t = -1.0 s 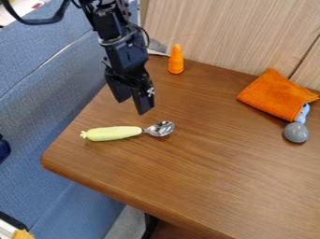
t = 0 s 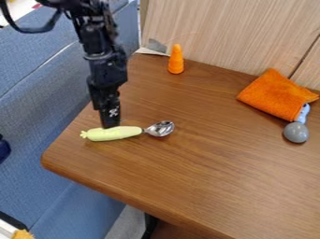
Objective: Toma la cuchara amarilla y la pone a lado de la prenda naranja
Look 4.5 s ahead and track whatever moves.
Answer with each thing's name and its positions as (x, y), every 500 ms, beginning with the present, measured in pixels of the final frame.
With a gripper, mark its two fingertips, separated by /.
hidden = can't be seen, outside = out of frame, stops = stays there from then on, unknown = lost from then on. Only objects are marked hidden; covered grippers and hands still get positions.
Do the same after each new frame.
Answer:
spoon with yellow handle: (127, 132) (127, 132) (128, 132) (131, 127) (134, 123) (158, 96) (184, 81) (199, 75) (202, 80) (202, 80)
black robot gripper: (111, 127)/(99, 109) (115, 140)/(111, 120) (117, 138)/(115, 127) (121, 134)/(119, 123) (125, 129)/(123, 119) (149, 103)/(146, 93) (176, 89)/(173, 79) (194, 82)/(190, 73) (197, 86)/(194, 77) (197, 87)/(193, 77)

